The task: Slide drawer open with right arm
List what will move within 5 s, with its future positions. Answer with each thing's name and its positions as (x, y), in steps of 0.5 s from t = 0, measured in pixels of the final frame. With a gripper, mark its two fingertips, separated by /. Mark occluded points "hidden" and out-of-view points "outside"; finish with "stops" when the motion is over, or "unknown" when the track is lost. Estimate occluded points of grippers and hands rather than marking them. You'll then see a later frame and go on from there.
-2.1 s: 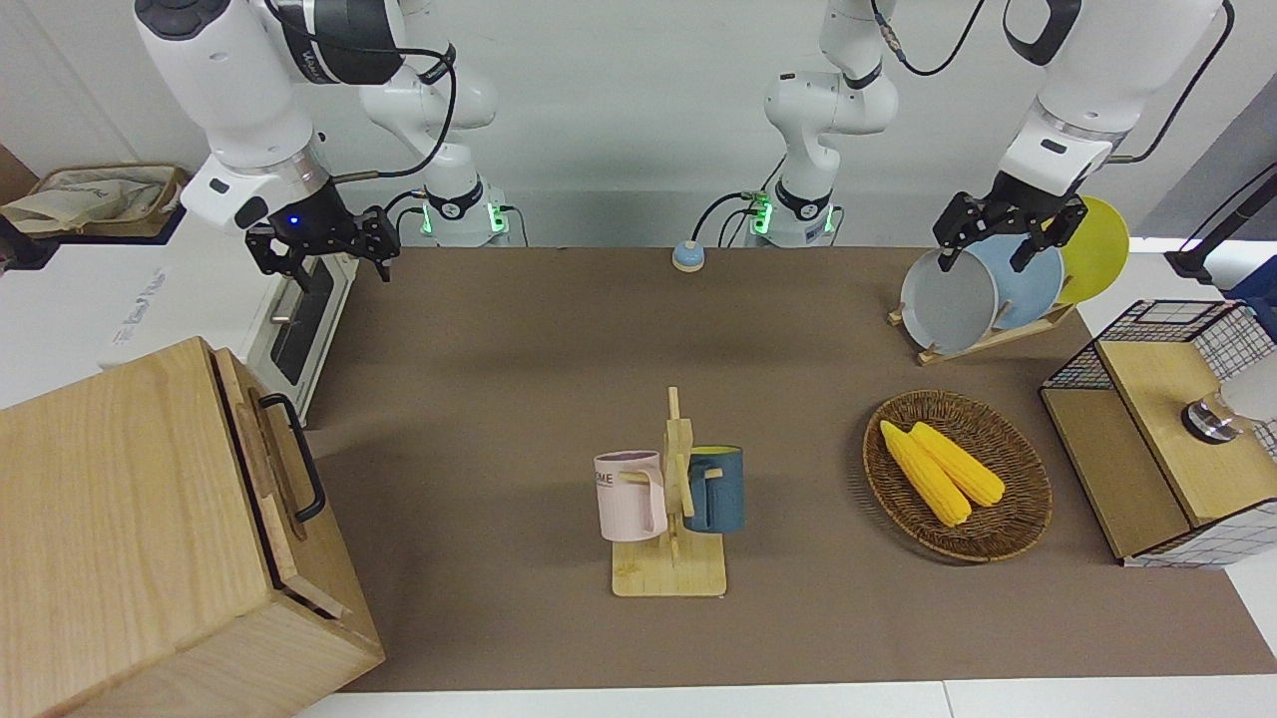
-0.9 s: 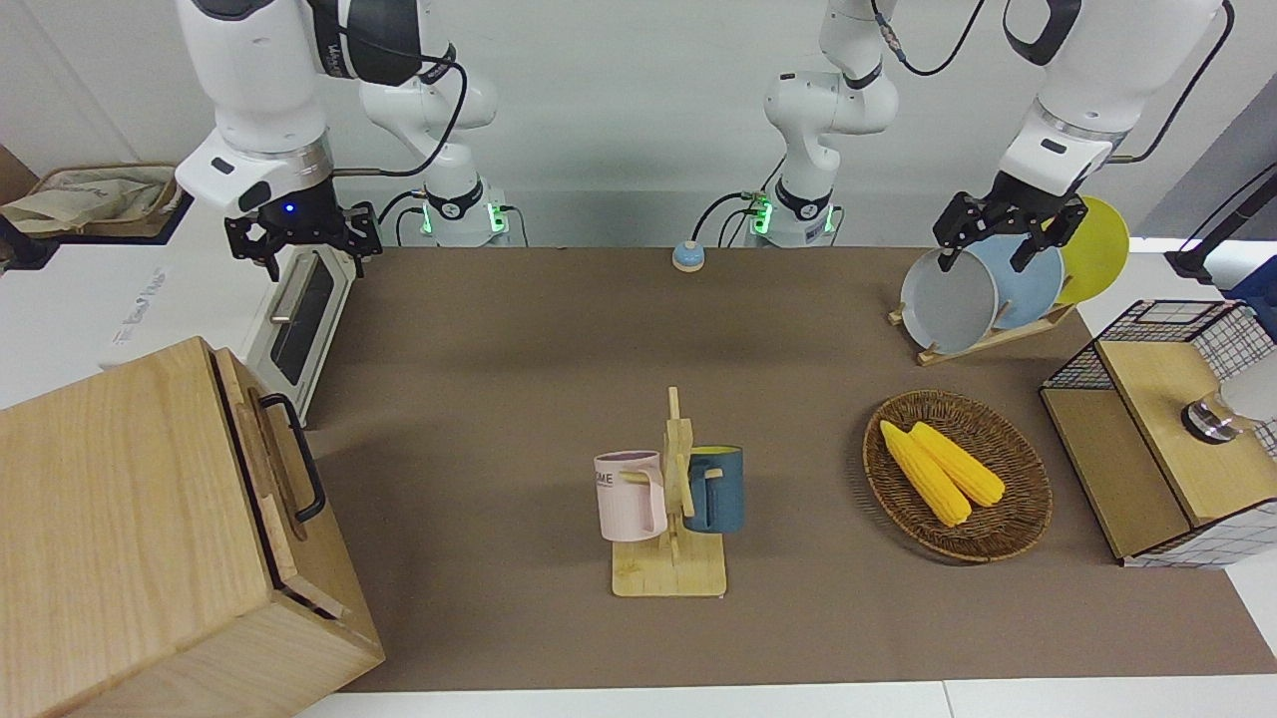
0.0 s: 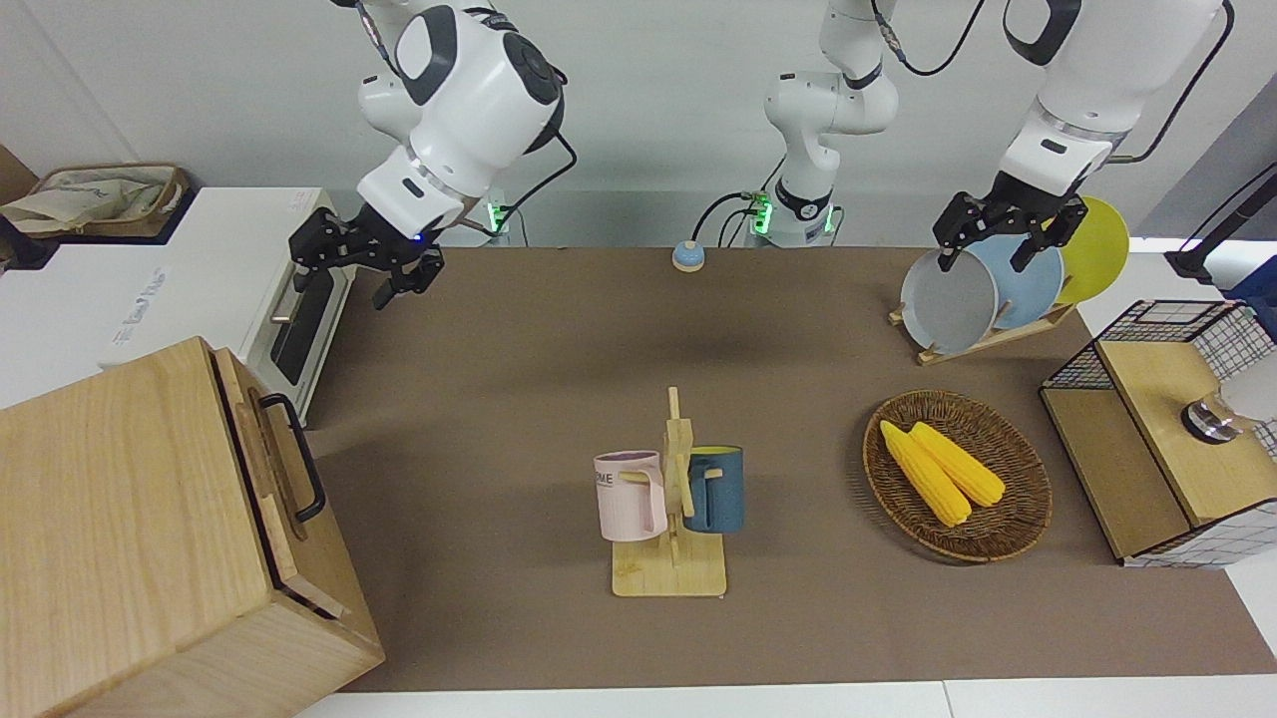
robot's right gripper: (295, 284)/(371, 300) (313, 316)/(373, 338) (315, 356)/(364, 383) (309, 390)/(349, 419) (290, 401)/(322, 434) (279, 406)/(308, 441) (281, 424)/(313, 458) (279, 434)/(305, 461) (286, 449)/(293, 456) (287, 449)/(294, 456) (305, 442)/(311, 448)

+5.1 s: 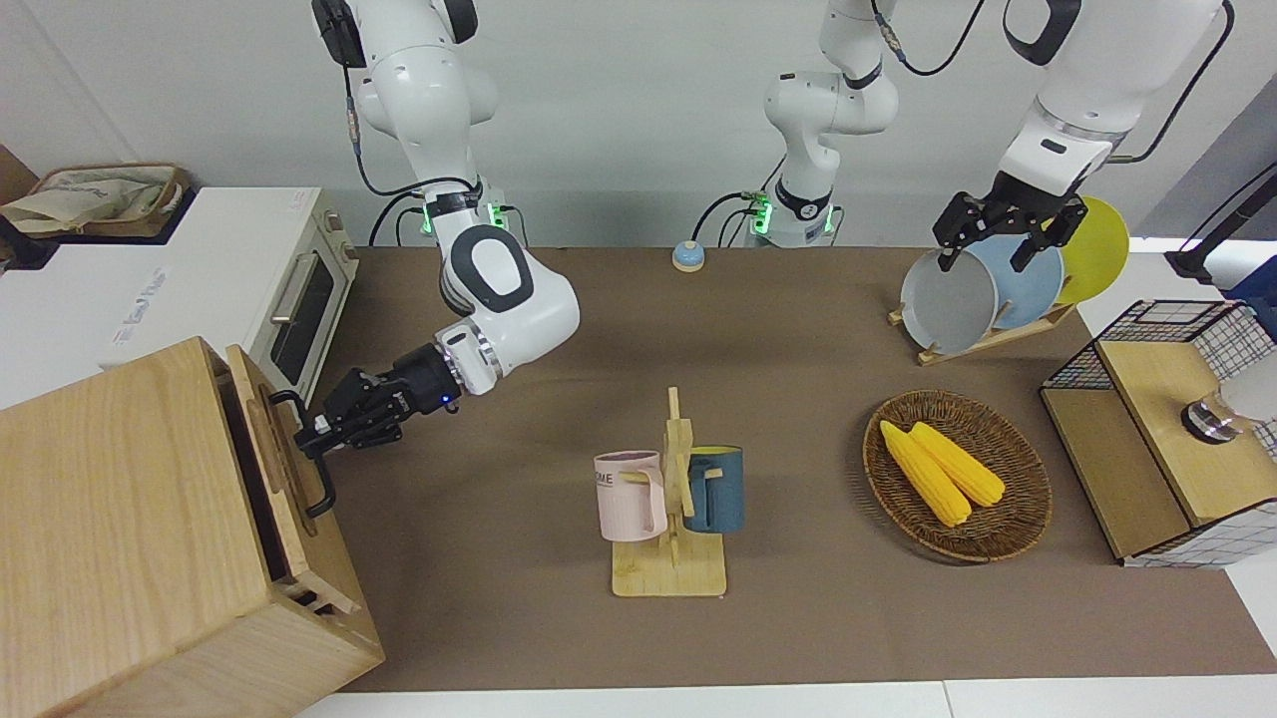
wooden drawer with black handle: (186, 529) (226, 509) (277, 485) (335, 457) (364, 443) (375, 438) stops
small green packet: hidden (234, 477) (288, 453) (351, 424) (383, 408) (395, 402) stops
robot's right gripper: (309, 440)/(315, 447) (349, 422)/(354, 429) (411, 394)/(415, 401) (456, 373)/(459, 380) (498, 352)/(500, 359) (501, 349)/(504, 356) (502, 350)/(504, 357) (524, 326)/(532, 355) (525, 319)/(537, 357) (524, 320)/(552, 351) (515, 309)/(557, 334)

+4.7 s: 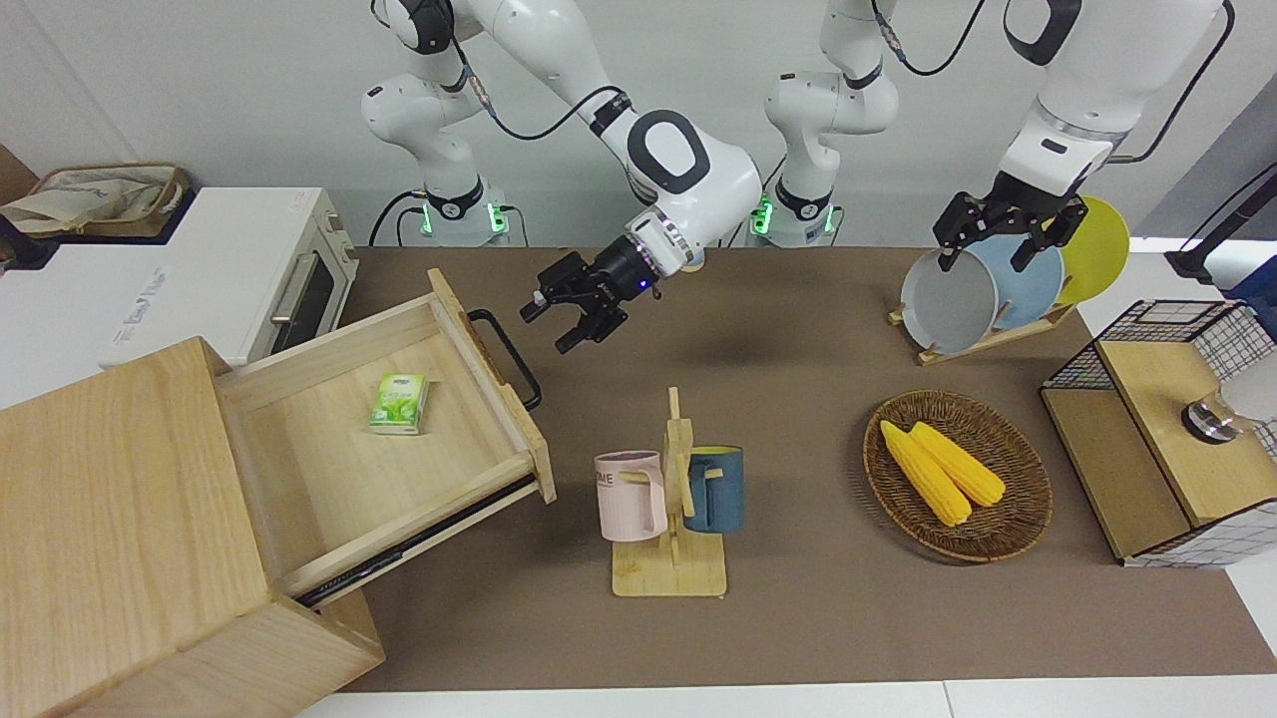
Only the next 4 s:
robot's right gripper: (525, 319)/(557, 348) (503, 298)/(552, 321) (455, 259)/(522, 276) (396, 234)/(471, 243) (358, 233)/(432, 237) (319, 242)/(392, 240) (298, 250)/(372, 246) (293, 253)/(366, 249) (291, 254)/(362, 253)

